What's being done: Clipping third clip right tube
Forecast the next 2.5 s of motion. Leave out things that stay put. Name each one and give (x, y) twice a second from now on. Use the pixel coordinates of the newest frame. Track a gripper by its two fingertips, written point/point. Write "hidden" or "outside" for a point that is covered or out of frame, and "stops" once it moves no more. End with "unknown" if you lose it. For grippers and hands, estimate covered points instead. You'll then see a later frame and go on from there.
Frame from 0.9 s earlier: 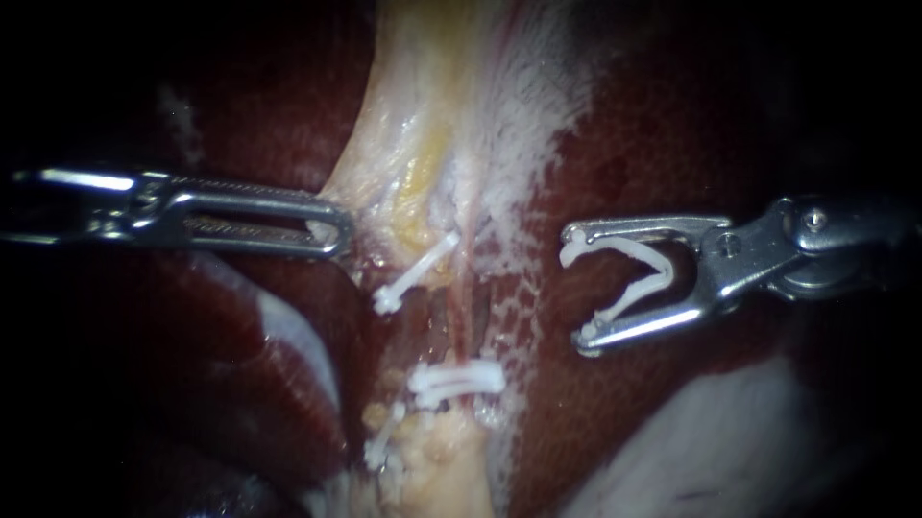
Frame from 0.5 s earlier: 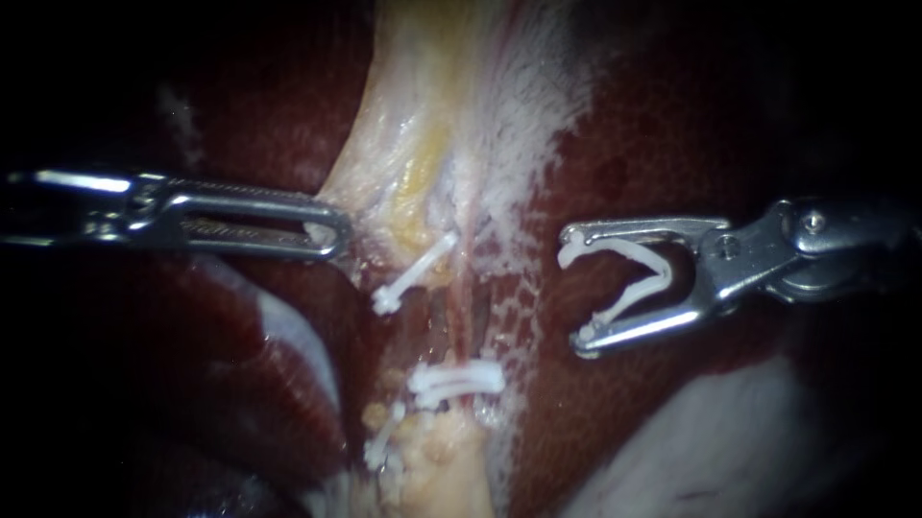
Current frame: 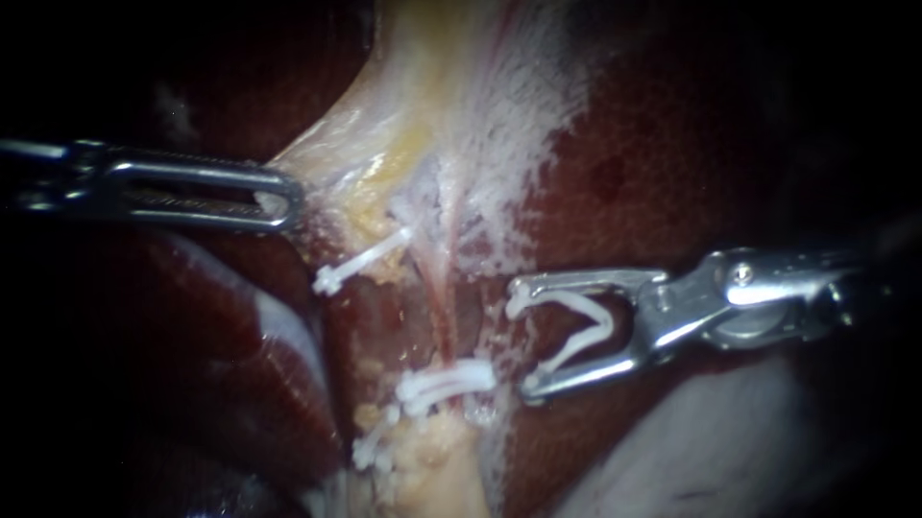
white V-shaped surgical clip: (563, 328) (507, 325) (485, 331) (463, 338) (444, 345) (439, 360)
yellowish gallbladder tissue: (398, 141) (382, 148) stops
left gripper: (300, 207)/(294, 193) (285, 229)/(279, 216) (285, 232)/(279, 218) stops
right gripper: (510, 286)/(523, 391) (460, 288)/(470, 387) (437, 295)/(447, 391) (415, 302)/(423, 395) (396, 317)/(402, 397) (386, 363)/(389, 387)

